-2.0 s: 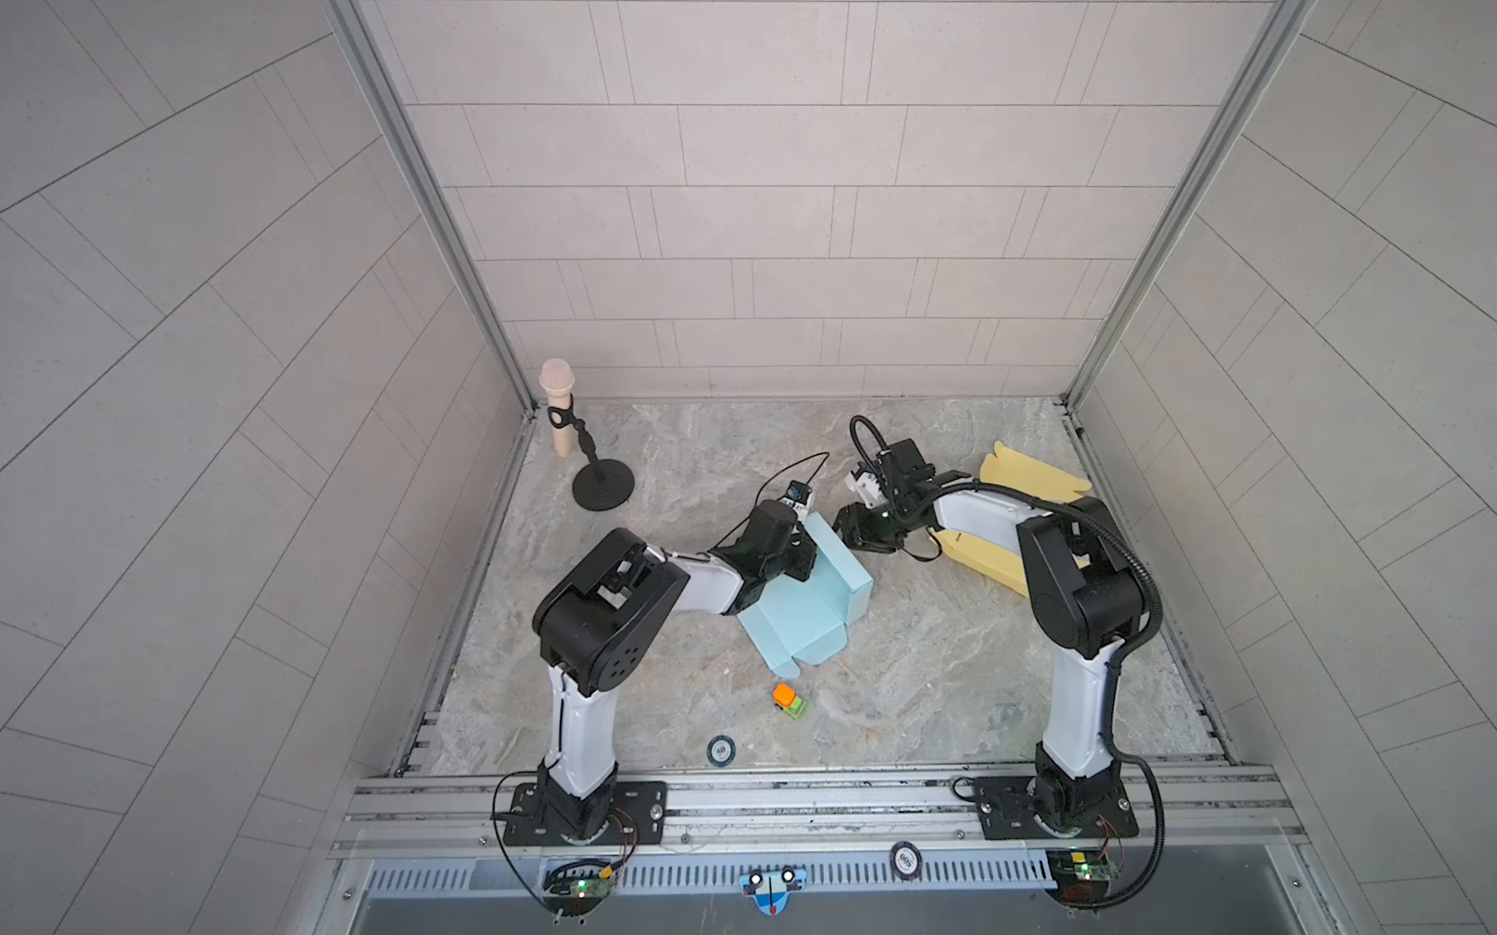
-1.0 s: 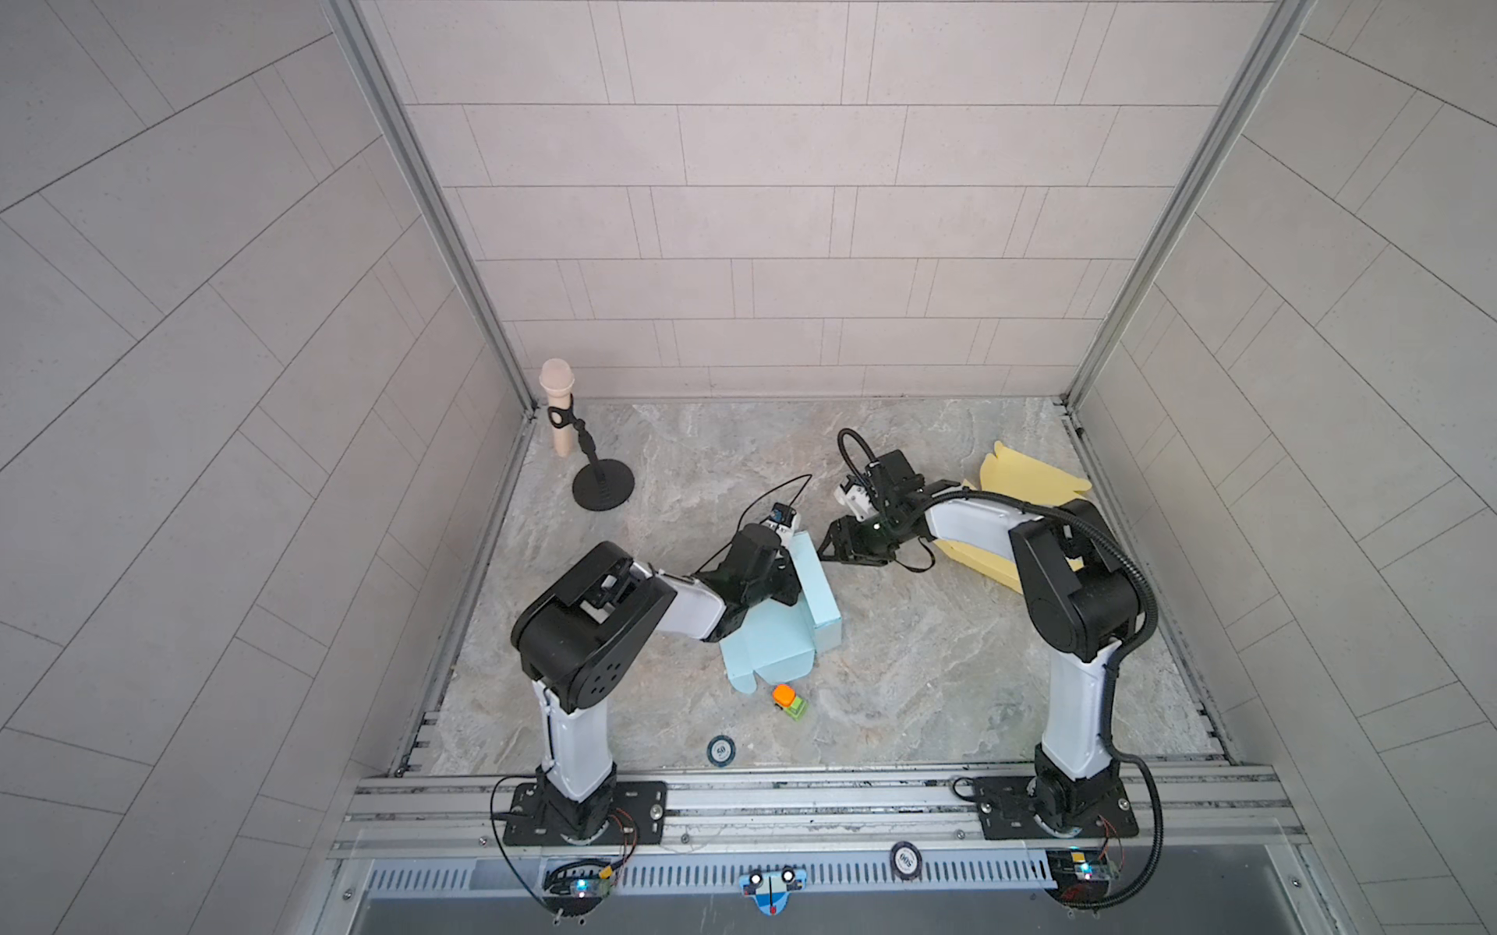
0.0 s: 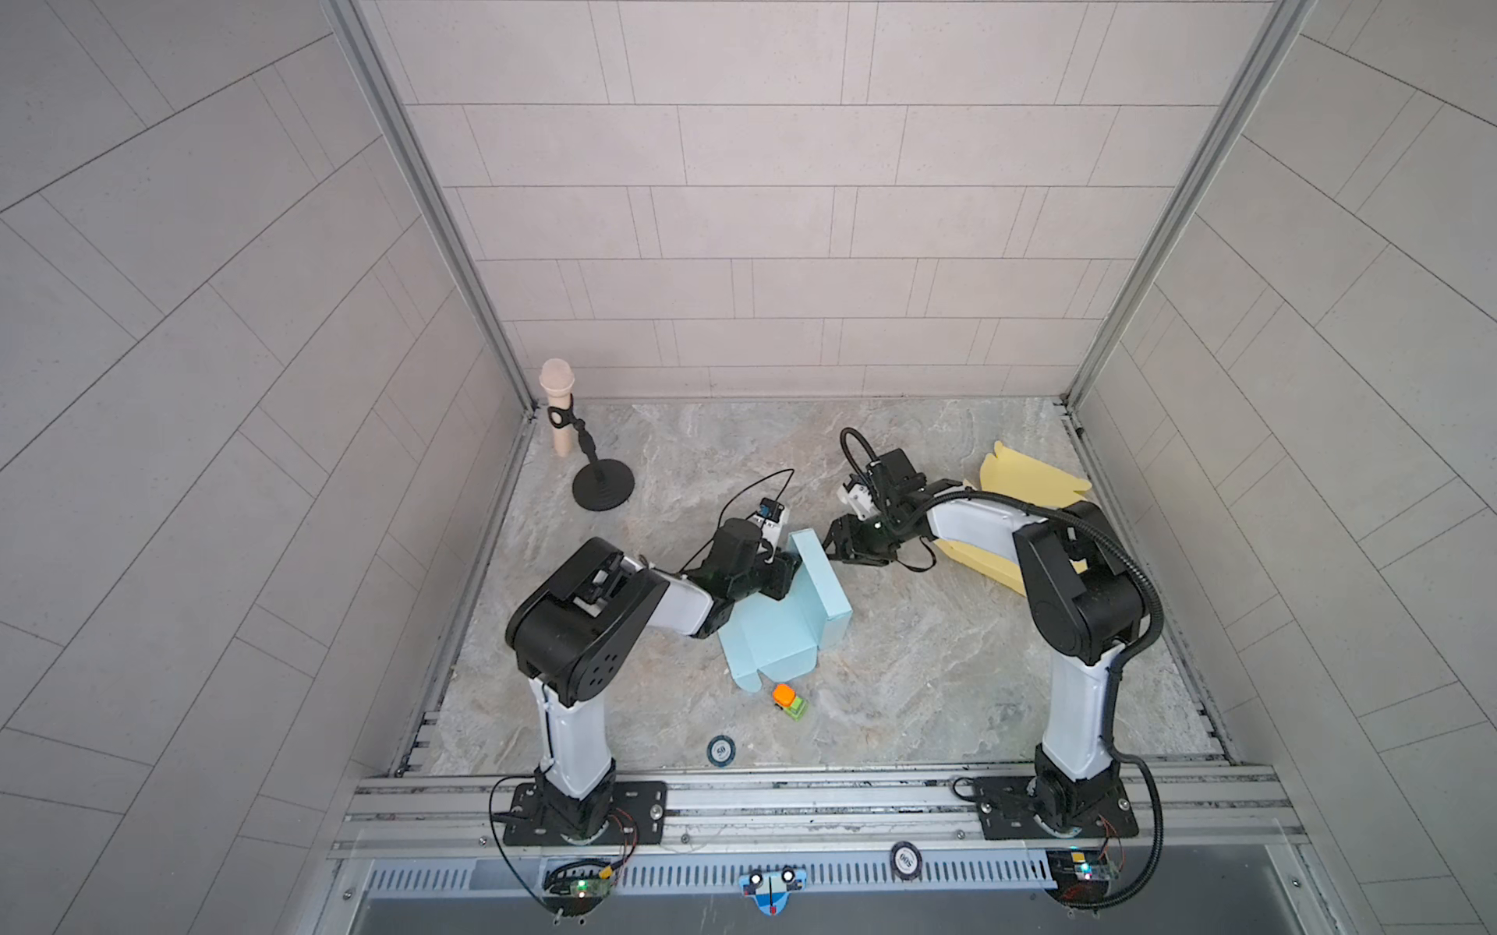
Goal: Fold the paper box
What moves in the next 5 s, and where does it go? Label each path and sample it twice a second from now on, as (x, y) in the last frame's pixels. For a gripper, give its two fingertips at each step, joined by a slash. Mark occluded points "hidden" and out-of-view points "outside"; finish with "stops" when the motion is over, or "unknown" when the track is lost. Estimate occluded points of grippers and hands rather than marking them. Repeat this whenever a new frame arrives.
light blue paper box: (784, 612) (784, 612) (784, 612) (785, 611) (787, 610) (794, 608) (799, 600) (803, 585) (802, 567) stops
left gripper: (798, 561)/(786, 591) (791, 566)/(782, 594) (765, 574)/(759, 597) (745, 590)/(741, 607) (742, 607)/(739, 618) (753, 606)/(751, 613) (756, 596)/(753, 603) (756, 570)/(752, 580) (763, 536)/(761, 547) (780, 515)/(778, 524) (798, 509)/(794, 516)
right gripper: (823, 547)/(828, 559) (827, 536)/(834, 549) (815, 542)/(825, 560) (805, 557)/(816, 577) (804, 562)/(816, 581) (803, 569)/(816, 588) (808, 572)/(822, 591) (827, 570)/(841, 590) (851, 573)/(868, 598) (852, 565)/(874, 595) (832, 542)/(859, 574)

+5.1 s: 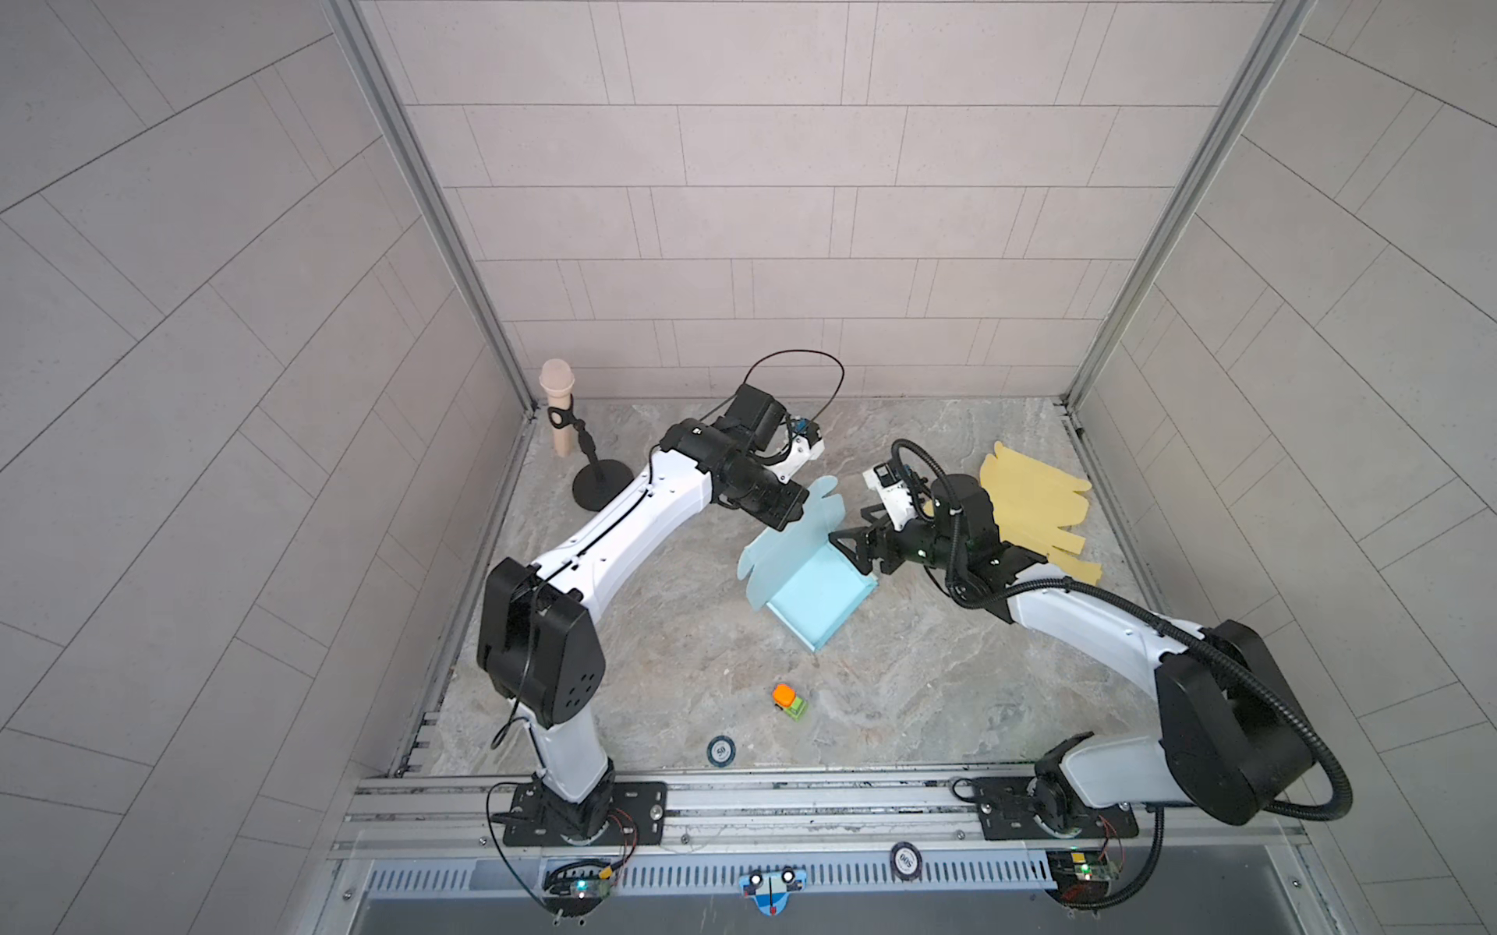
left gripper: (802, 507)/(798, 514) (797, 517)/(792, 524) (795, 517)/(791, 524) (793, 519)/(786, 526) (775, 520)/(770, 527) (746, 517)/(744, 526) (762, 517)/(760, 526) stops
right gripper: (828, 538)/(856, 570) (825, 522)/(849, 548) (823, 535)/(833, 545) (826, 535)/(835, 542) (839, 533)/(846, 540) (847, 528)/(854, 535) (850, 525)/(857, 532) (855, 521)/(862, 531) stops

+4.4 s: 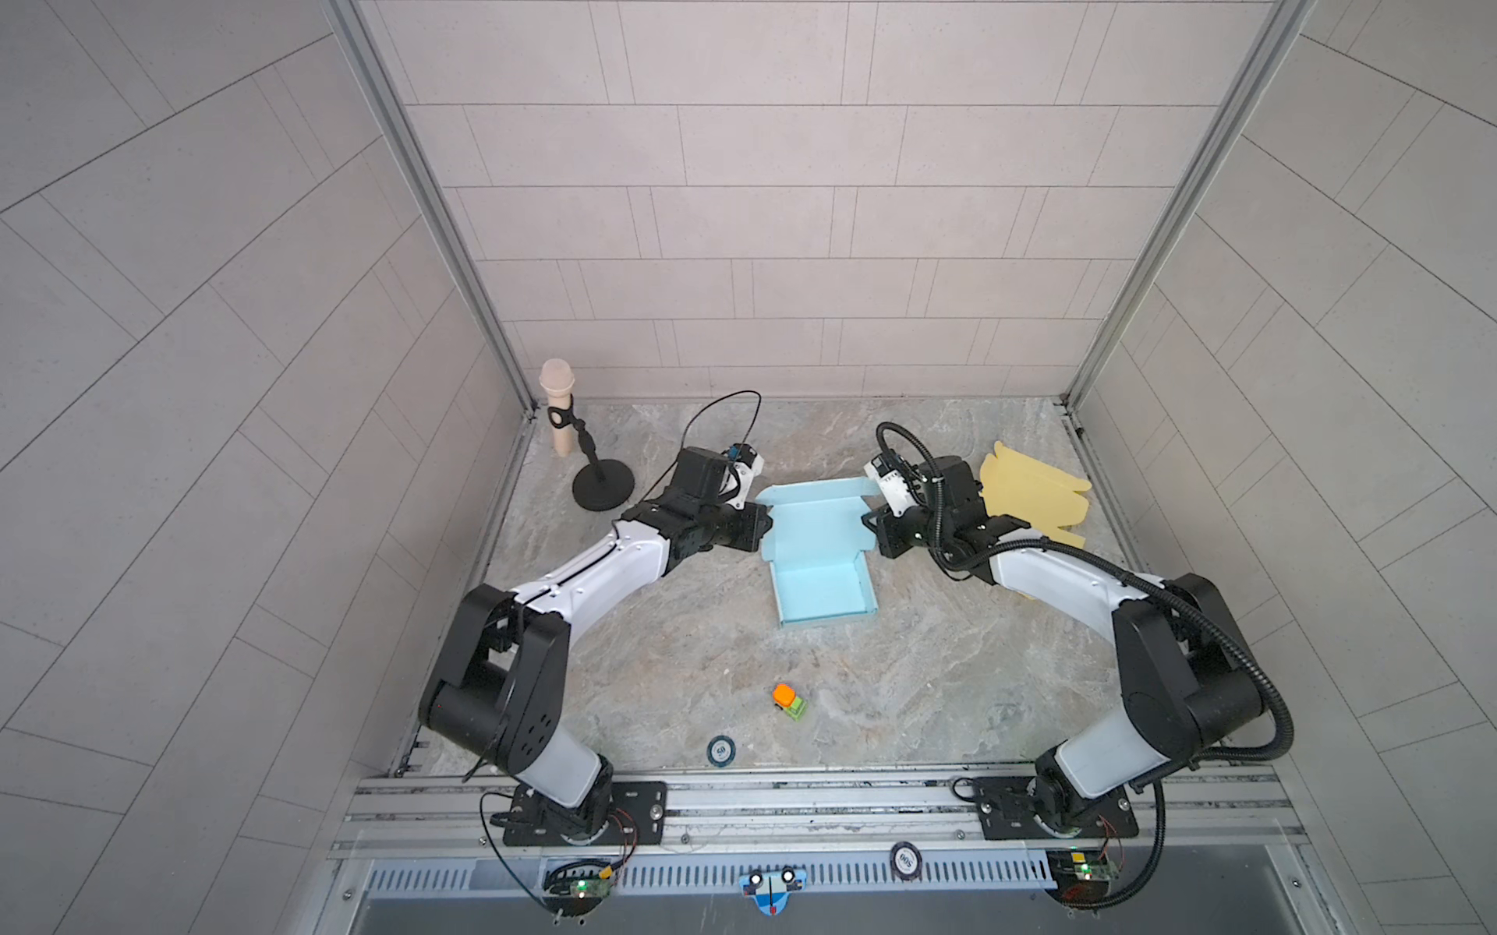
light blue paper box: (819, 549) (818, 545) (817, 541) (804, 521) (800, 520) (802, 527) (802, 534) stops
left gripper: (772, 519)/(770, 528) (770, 517)/(767, 526) (768, 515)/(765, 524) (769, 499)/(767, 510) (773, 510)/(771, 521) (775, 528)/(772, 539) (776, 543)/(773, 554) (776, 557)/(774, 569) (779, 566)/(777, 577) stops
right gripper: (861, 517)/(868, 526) (861, 513)/(868, 523) (861, 510)/(868, 520) (848, 499)/(853, 510) (839, 506)/(842, 518) (836, 519)/(839, 531) (835, 532)/(838, 544) (833, 544)/(838, 556) (838, 560)/(843, 572) (852, 572)/(865, 599) (863, 557)/(878, 590)

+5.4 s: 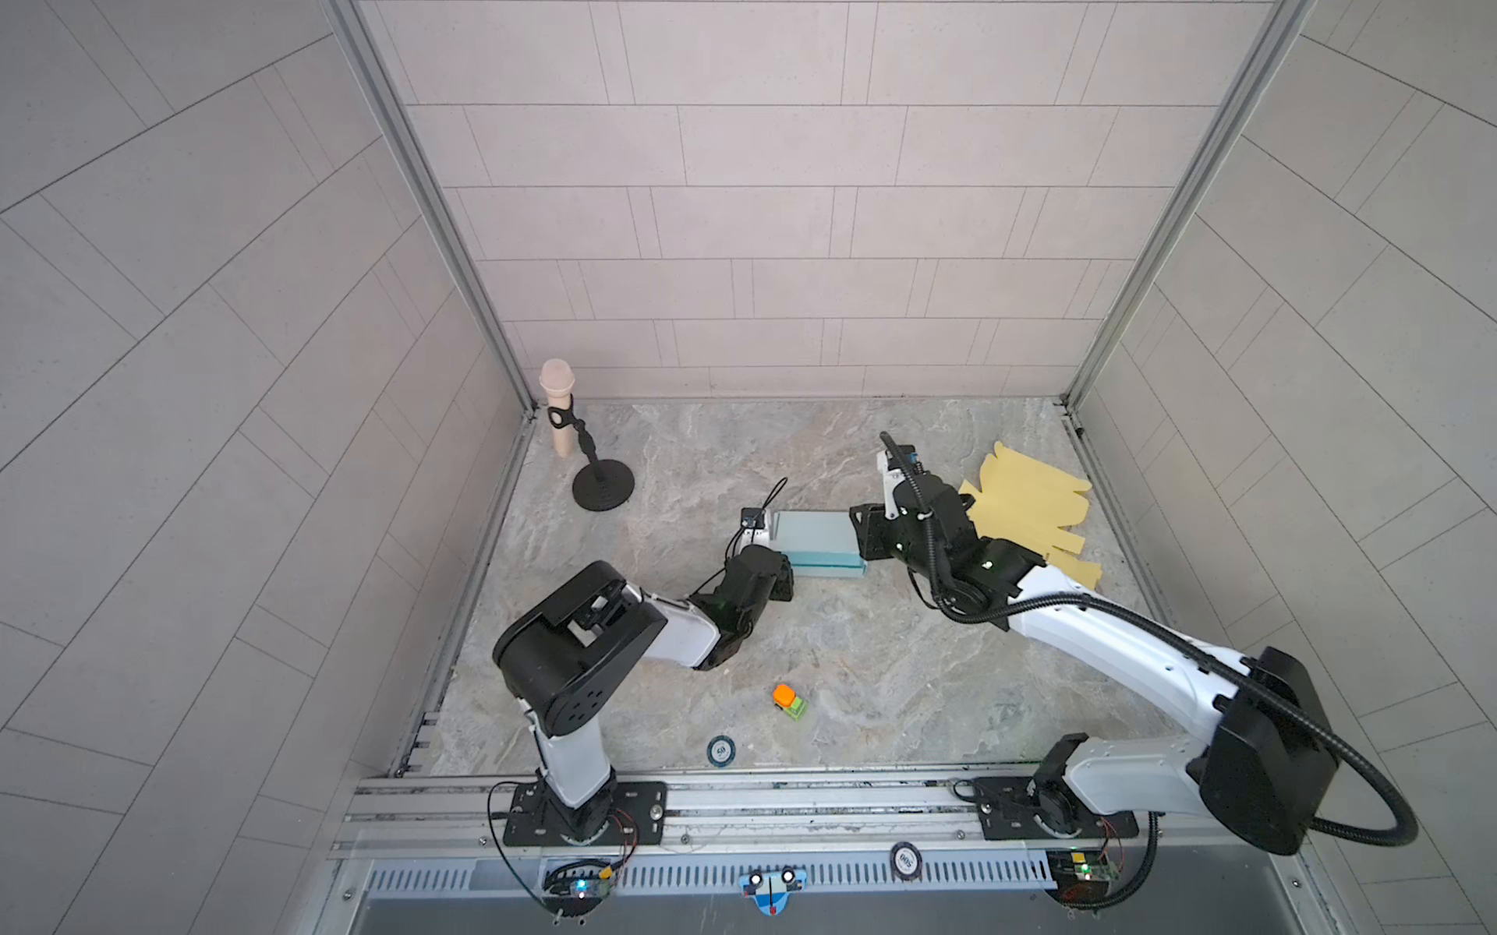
left gripper: (791, 573)/(788, 584) (795, 582)/(793, 594) (794, 561)/(789, 582) (793, 540)/(784, 570) (791, 520)/(784, 547) (794, 517)/(787, 540) (792, 528)/(785, 552) (791, 539)/(784, 562) stops
right gripper: (851, 514)/(861, 549) (847, 535)/(847, 561) (849, 534)/(849, 560) (851, 533)/(851, 559) (853, 533)/(853, 559) (854, 533)/(854, 559) (854, 541)/(854, 565) (855, 549)/(855, 572) stops

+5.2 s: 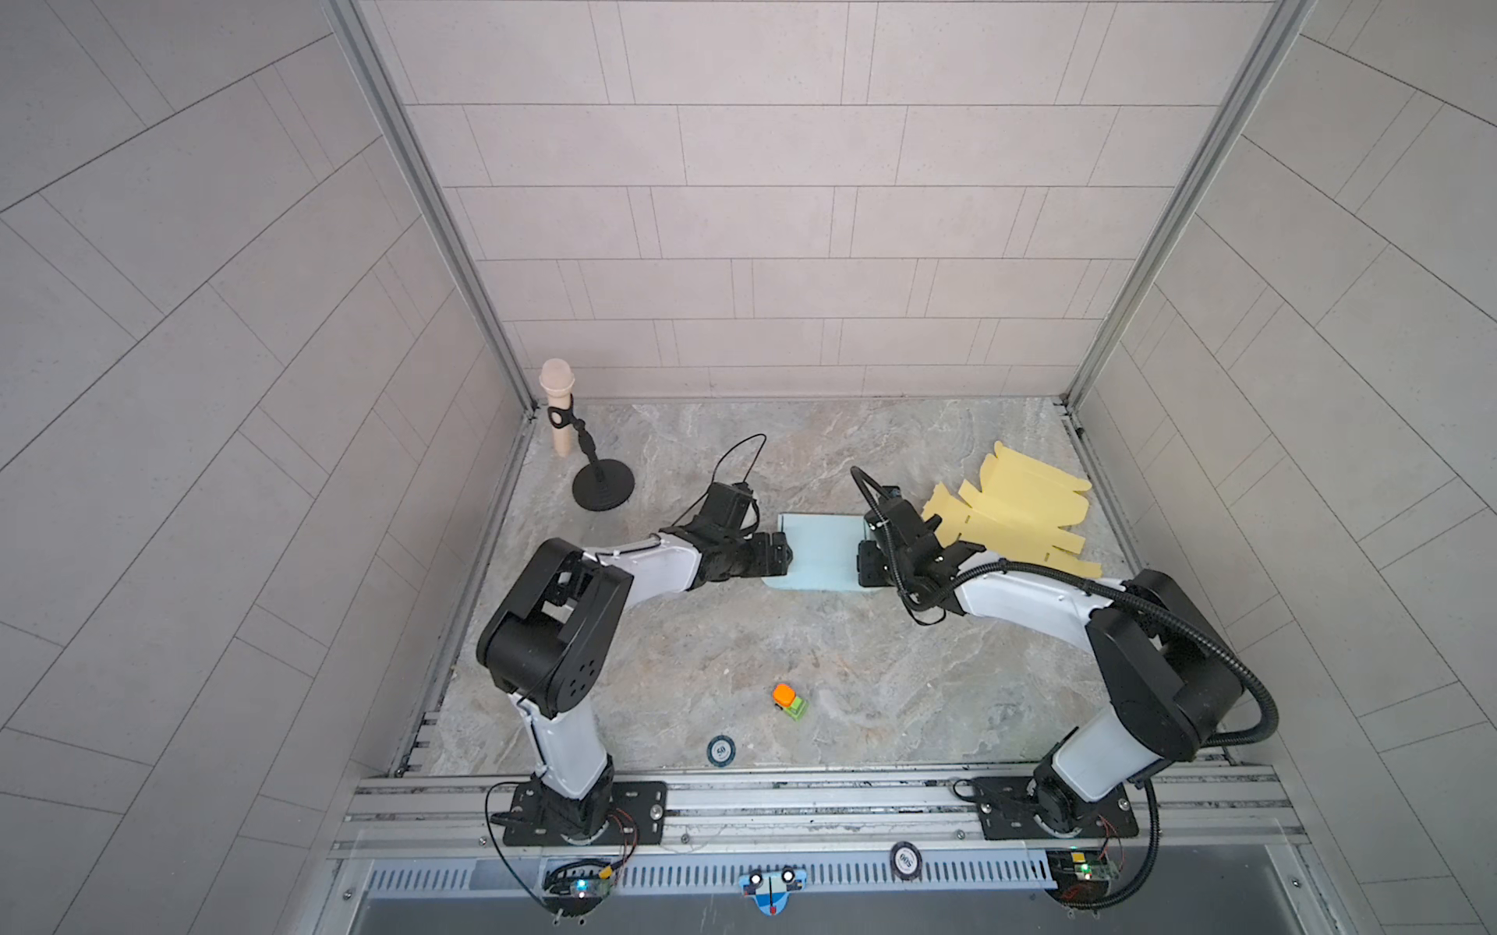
left gripper: (793, 549)/(786, 573) (781, 545)/(777, 568) (793, 560)/(787, 583) (805, 574)/(798, 598) (811, 578)/(805, 601) (817, 579)/(811, 601) stops

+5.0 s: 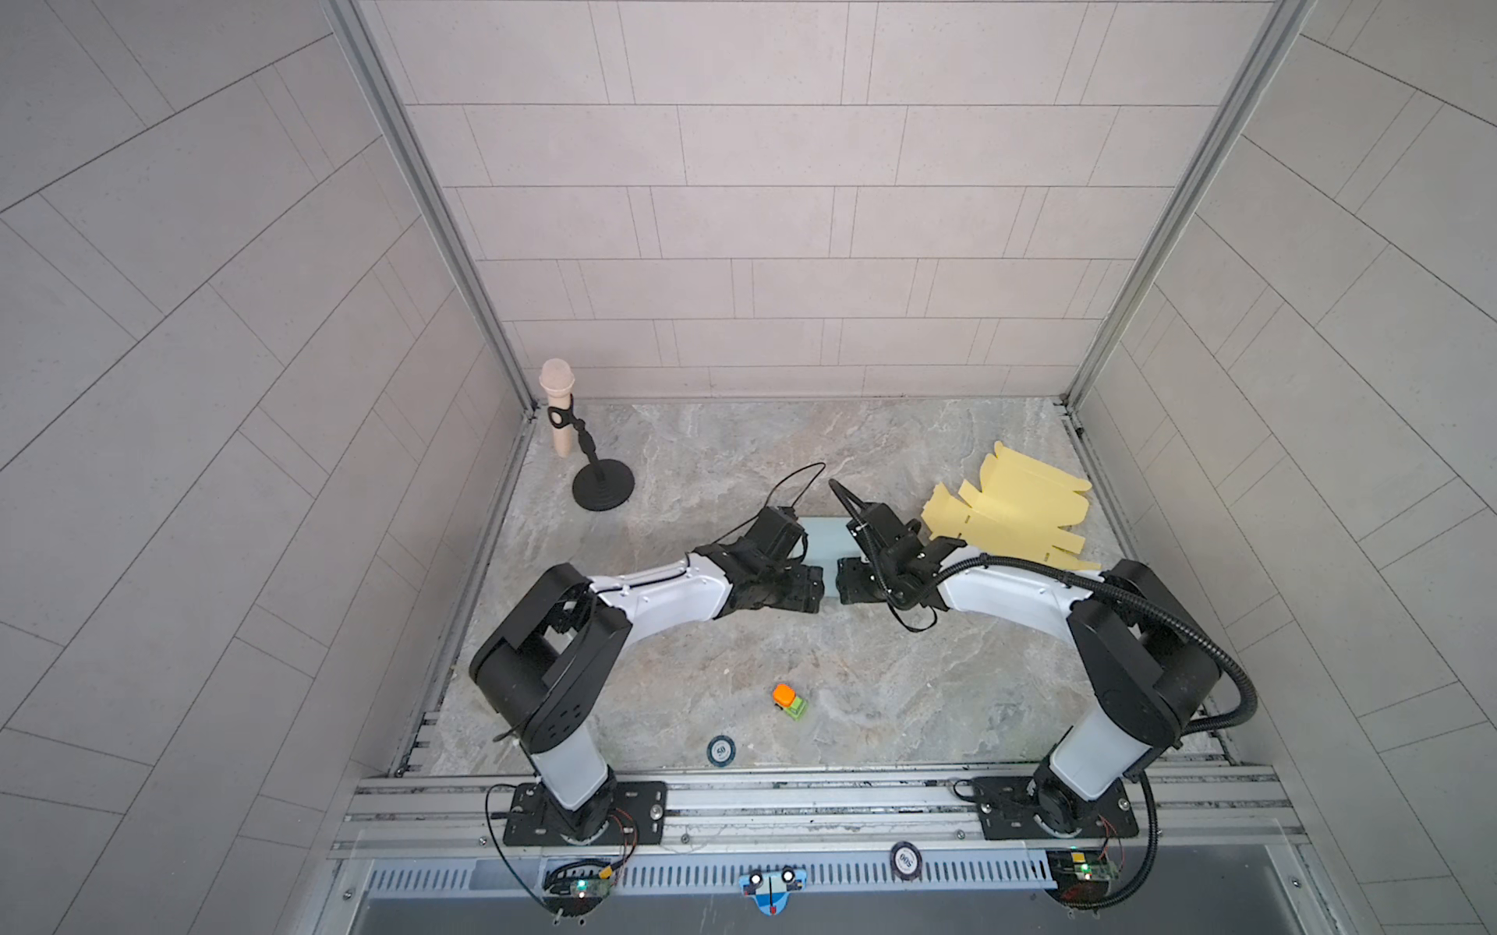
light blue paper box: (828, 556) (830, 554) (829, 551) (825, 548) (821, 544) (817, 540) (812, 536) (809, 533) stops
left gripper: (823, 587)/(816, 608) (826, 586)/(819, 607) (825, 583)/(818, 604) (820, 579)/(813, 600) (817, 576)/(811, 597) (811, 574)/(806, 595) (807, 571)/(802, 592) (806, 568)/(800, 589) (805, 564)/(798, 585) (799, 562)/(790, 583) (791, 556)/(781, 577)
right gripper: (837, 577)/(840, 598) (842, 584)/(844, 605) (842, 581)/(844, 602) (840, 574)/(842, 595) (839, 571)/(841, 592) (835, 568)/(839, 589) (830, 565)/(837, 586) (828, 557)/(835, 578) (826, 549)/(833, 570) stops

